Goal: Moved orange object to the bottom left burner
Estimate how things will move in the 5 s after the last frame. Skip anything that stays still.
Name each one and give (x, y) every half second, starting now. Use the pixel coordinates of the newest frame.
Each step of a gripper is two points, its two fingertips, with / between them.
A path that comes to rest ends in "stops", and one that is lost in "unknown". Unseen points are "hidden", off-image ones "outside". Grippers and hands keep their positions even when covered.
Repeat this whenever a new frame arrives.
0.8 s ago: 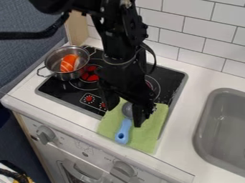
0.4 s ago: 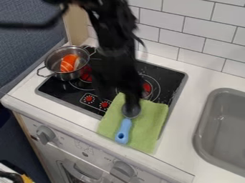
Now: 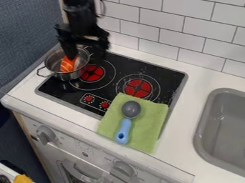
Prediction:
orange salmon sushi: (70, 65) (71, 65) (71, 65) (72, 65) (70, 68) (69, 71) (70, 85) (73, 95) (75, 97) stops
black robot gripper: (71, 58)/(98, 63) (68, 62)/(93, 65) (64, 66)/(88, 67) (61, 69)/(84, 70) (61, 71)/(82, 74) (61, 73)/(80, 78) (63, 87)/(81, 93) (64, 96)/(82, 103) (65, 93)/(88, 102) (69, 83)/(92, 94) (71, 77)/(95, 88)

